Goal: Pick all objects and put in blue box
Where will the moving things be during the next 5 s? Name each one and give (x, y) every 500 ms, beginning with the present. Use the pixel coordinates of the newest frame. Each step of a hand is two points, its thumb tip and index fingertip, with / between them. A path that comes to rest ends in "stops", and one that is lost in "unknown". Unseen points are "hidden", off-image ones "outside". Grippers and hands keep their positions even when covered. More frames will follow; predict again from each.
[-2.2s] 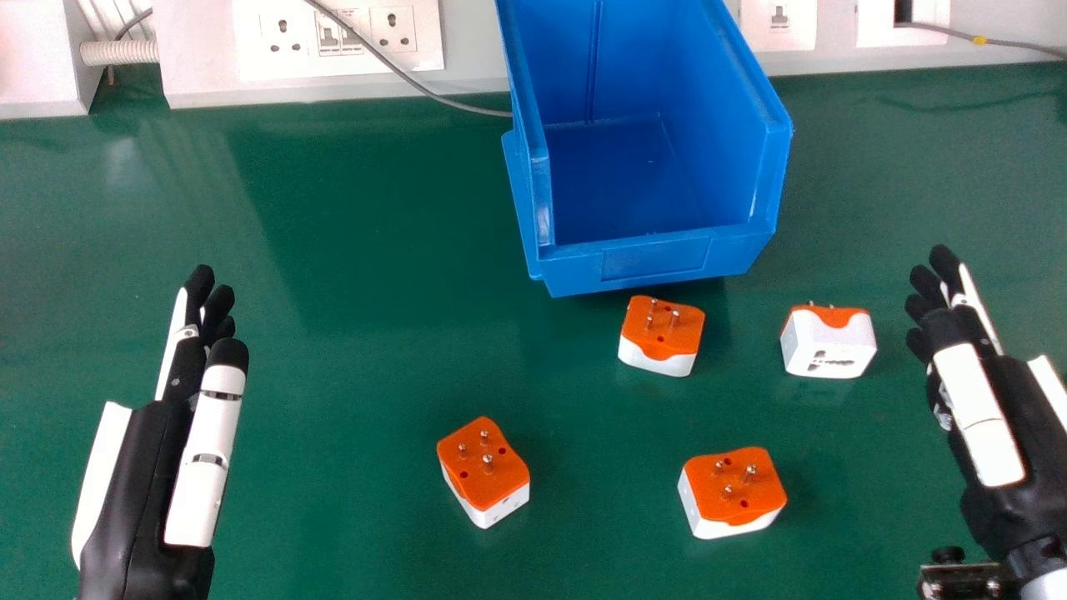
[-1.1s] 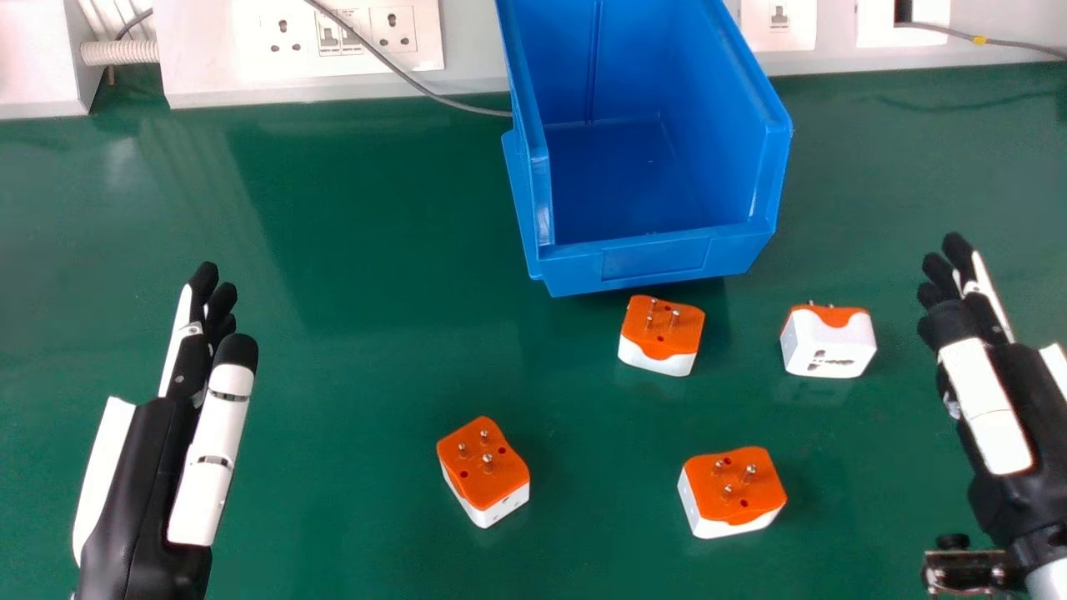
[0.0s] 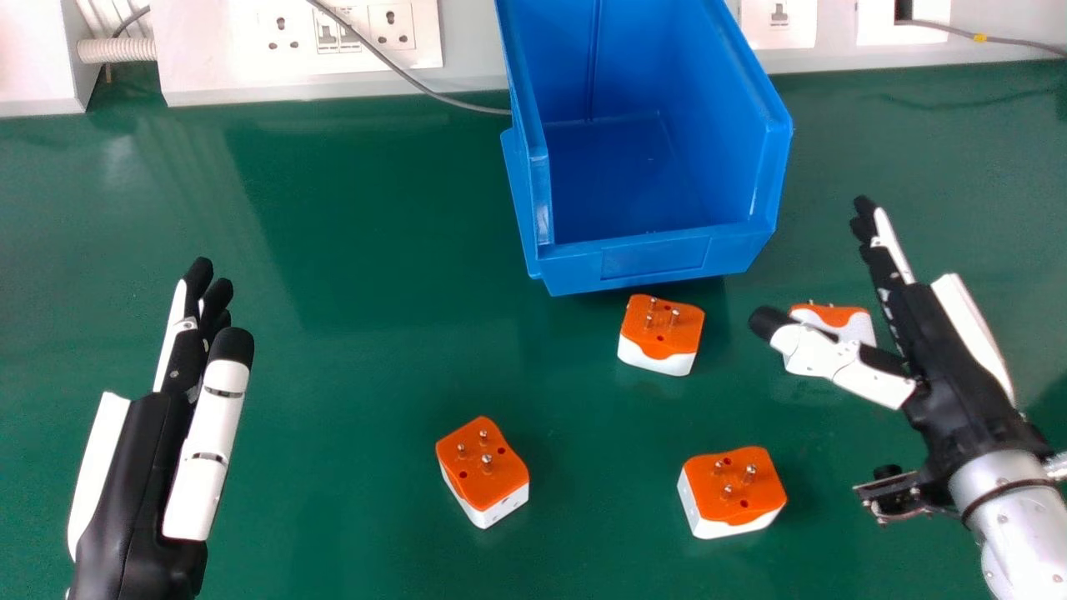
left robot hand: (235, 335)/(202, 263) (235, 333)/(202, 263) (230, 330)/(198, 260) (228, 329)/(196, 259) (224, 326)/(194, 256) (222, 324)/(192, 255) (222, 321)/(190, 252) (223, 320)/(191, 251) (217, 319)/(186, 250) (211, 315)/(180, 248) (209, 311)/(178, 245)
right robot hand: (759, 318)/(862, 203) (754, 347)/(837, 218) (782, 362)/(840, 208) (807, 372)/(842, 216) (815, 394)/(834, 245) (819, 390)/(832, 245) (815, 389)/(817, 245) (819, 391)/(813, 249) (820, 396)/(813, 260) (819, 400)/(811, 268) (818, 402)/(808, 271)

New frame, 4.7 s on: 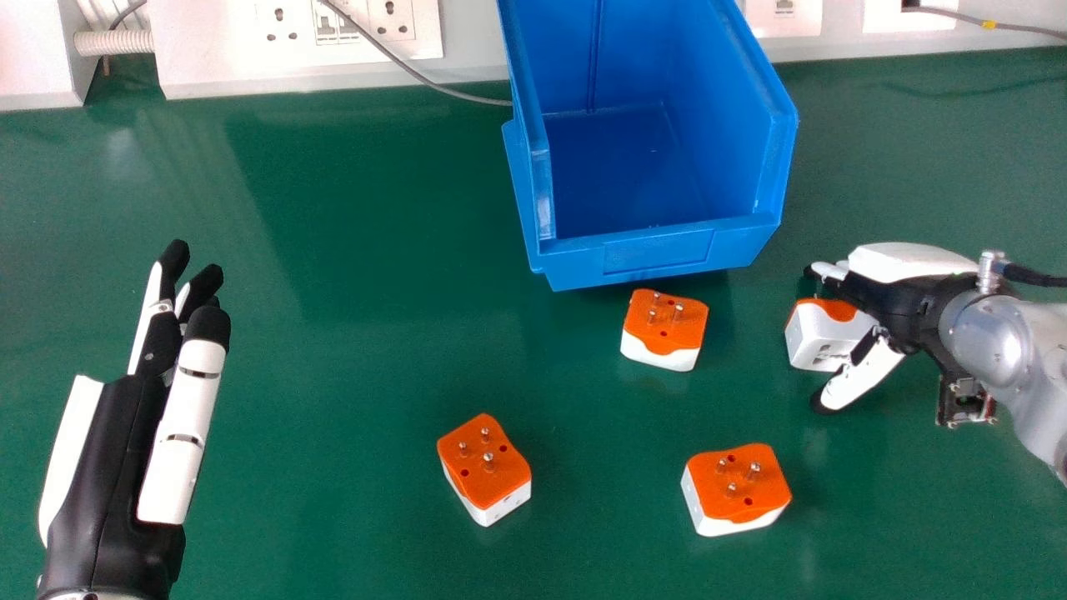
orange and white plug adapter: (830, 337) (830, 337) (830, 337) (834, 336) (837, 333) (830, 326) (838, 322) (842, 324) (849, 315) (859, 292) (846, 283)
left robot hand: (210, 313)/(178, 247) (208, 310)/(178, 243) (208, 312)/(178, 245) (208, 310)/(177, 242) (208, 308)/(177, 240) (206, 307)/(175, 239) (202, 304)/(172, 236) (202, 303)/(172, 235) (204, 299)/(173, 230) (210, 292)/(179, 225) (218, 288)/(185, 224)
right robot hand: (819, 402)/(810, 270) (817, 402)/(807, 272) (822, 403)/(799, 272) (831, 387)/(799, 271) (838, 373)/(804, 273) (840, 362)/(815, 282) (844, 357)/(828, 283) (847, 359)/(833, 285) (852, 350)/(840, 275) (859, 327)/(851, 252) (845, 320)/(840, 244)

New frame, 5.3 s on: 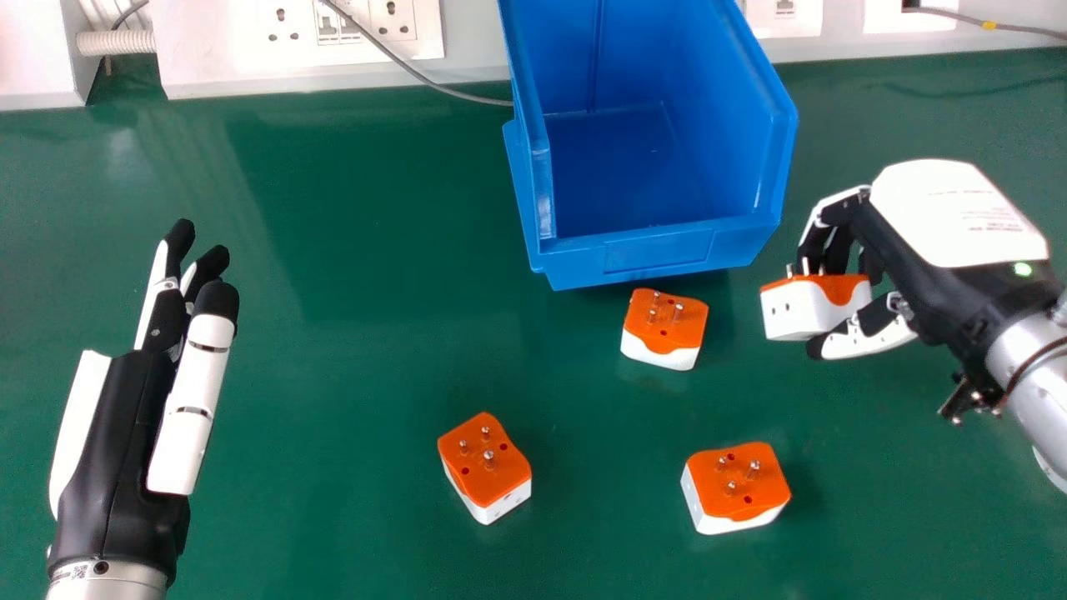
orange and white plug adapter: (815, 307) (770, 333) (705, 342) (673, 250) (647, 169) (650, 128) (654, 147) (658, 160) (648, 162) stops
left robot hand: (218, 288)/(183, 225) (220, 290)/(187, 227) (220, 290)/(187, 227) (224, 288)/(190, 226) (228, 286)/(193, 224) (235, 281)/(202, 219) (247, 280)/(213, 217) (258, 281)/(222, 217) (261, 286)/(225, 222) (270, 287)/(232, 222) (272, 285)/(233, 220)
right robot hand: (815, 348)/(809, 267) (772, 380)/(760, 290) (709, 388)/(695, 297) (675, 295)/(666, 206) (649, 211)/(643, 126) (653, 167)/(646, 88) (656, 180)/(651, 107) (660, 193)/(653, 120) (650, 196)/(644, 123) stops

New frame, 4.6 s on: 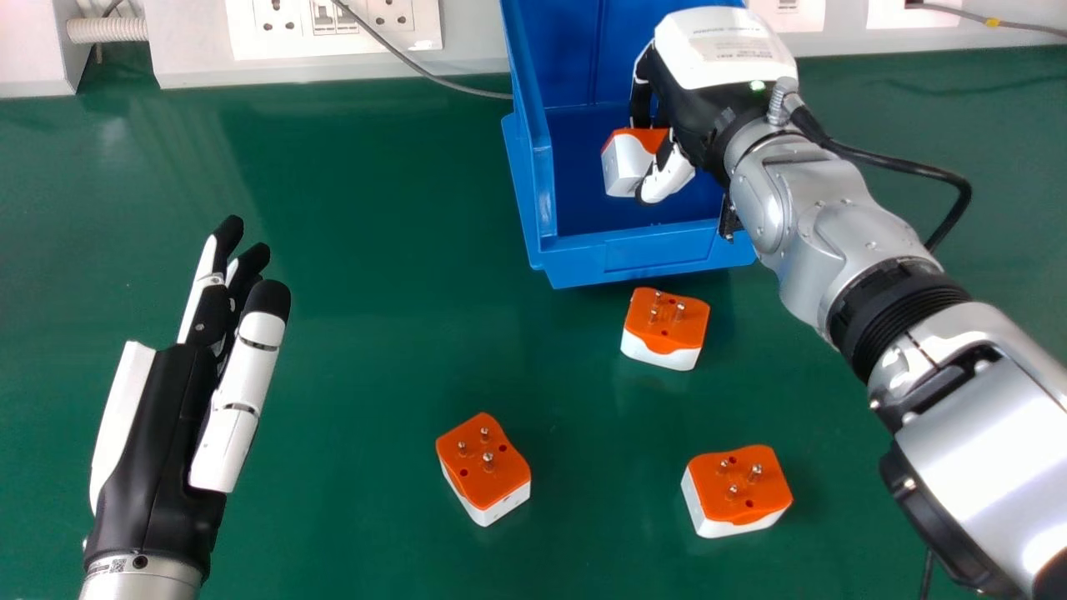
orange and white plug adapter: (642, 162) (644, 168) (649, 180) (650, 182) (655, 180) (640, 130) (630, 100) stops
left robot hand: (272, 287)/(233, 222) (272, 285)/(233, 220) (277, 285)/(238, 222) (278, 283)/(240, 220) (283, 288)/(245, 225) (284, 291)/(245, 228) (285, 293)/(245, 230) (286, 291)/(248, 227) (289, 285)/(251, 224) (292, 280)/(252, 221) (293, 275)/(253, 218)
right robot hand: (644, 195)/(638, 123) (645, 203)/(642, 130) (652, 215)/(647, 143) (652, 218)/(648, 145) (655, 217)/(654, 143) (631, 206)/(648, 86) (609, 198)/(644, 44) (603, 191)/(642, 35) (602, 183)/(630, 17) (620, 220)/(647, 38) (642, 268)/(672, 68)

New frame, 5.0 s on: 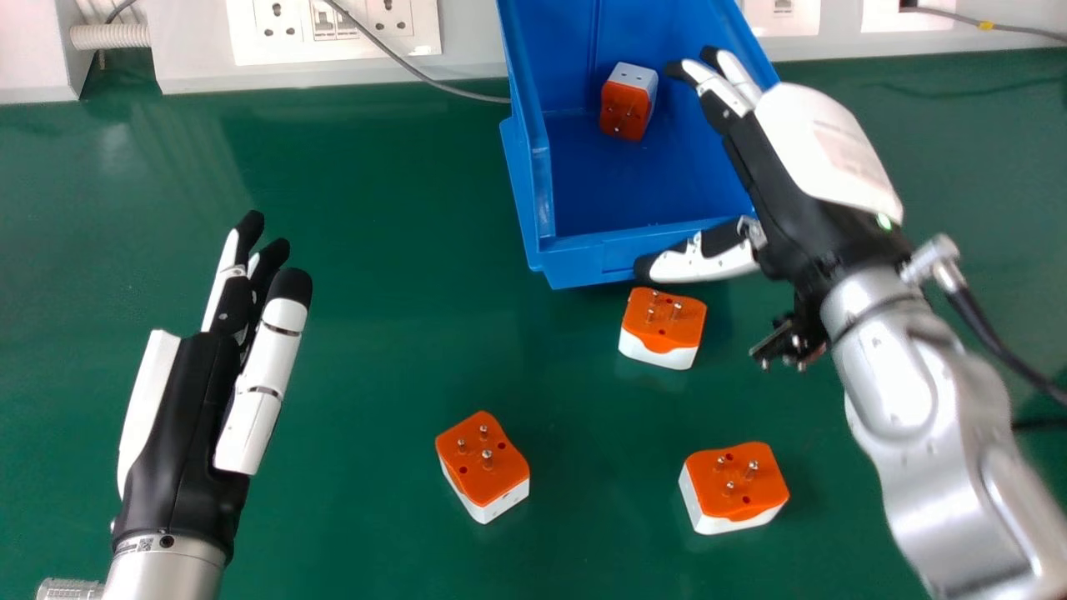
left robot hand: (293, 275)/(253, 218) (287, 280)/(243, 220) (277, 285)/(234, 224) (268, 288)/(227, 226) (266, 284)/(227, 222) (264, 281)/(225, 218) (258, 276)/(220, 214) (253, 267)/(214, 205) (252, 262)/(215, 201) (252, 257)/(217, 199) (253, 252)/(217, 198)
right robot hand: (642, 268)/(672, 68) (637, 373)/(680, 150) (666, 440)/(719, 228) (688, 496)/(750, 293) (687, 510)/(747, 307) (691, 535)/(738, 347) (697, 547)/(731, 374) (700, 556)/(729, 394) (703, 558)/(725, 399) (705, 561)/(720, 403) (718, 572)/(720, 411)

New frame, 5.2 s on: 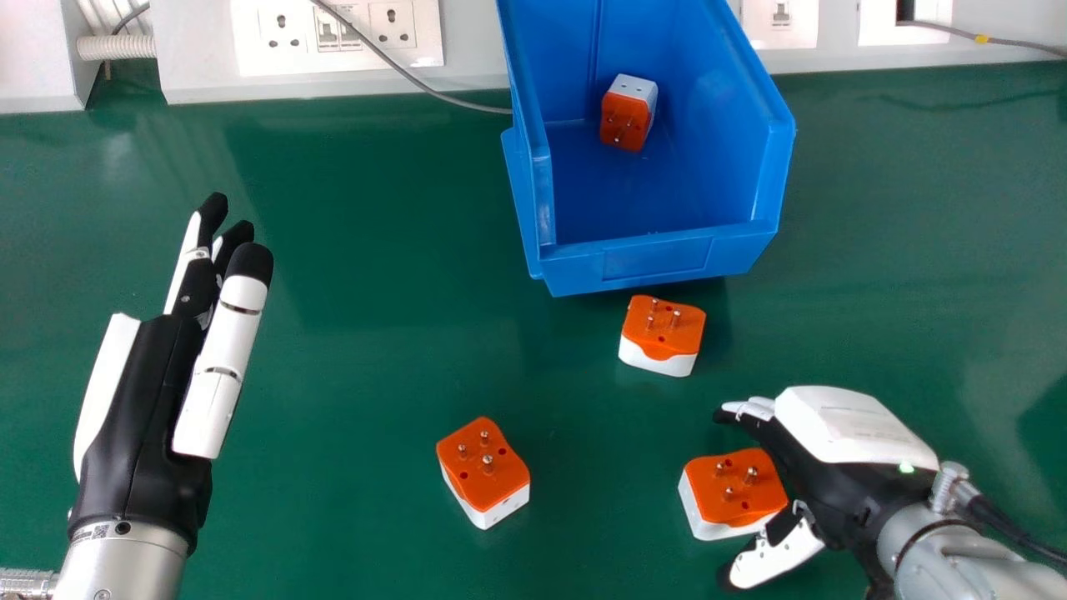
left robot hand: (253, 250)/(217, 198) (255, 242)/(217, 190) (255, 240)/(217, 188) (255, 235)/(218, 183) (255, 230)/(217, 177) (255, 228)/(217, 175) (255, 228)/(218, 177) (258, 227)/(222, 175) (260, 225)/(222, 175) (257, 217)/(218, 168) (255, 213)/(217, 165)
right robot hand: (727, 578)/(720, 415) (740, 592)/(715, 432) (740, 590)/(712, 433) (739, 587)/(707, 433) (734, 580)/(704, 427) (732, 572)/(700, 420) (727, 560)/(699, 415) (730, 552)/(695, 430) (727, 552)/(692, 437) (714, 550)/(688, 446) (705, 545)/(684, 445)

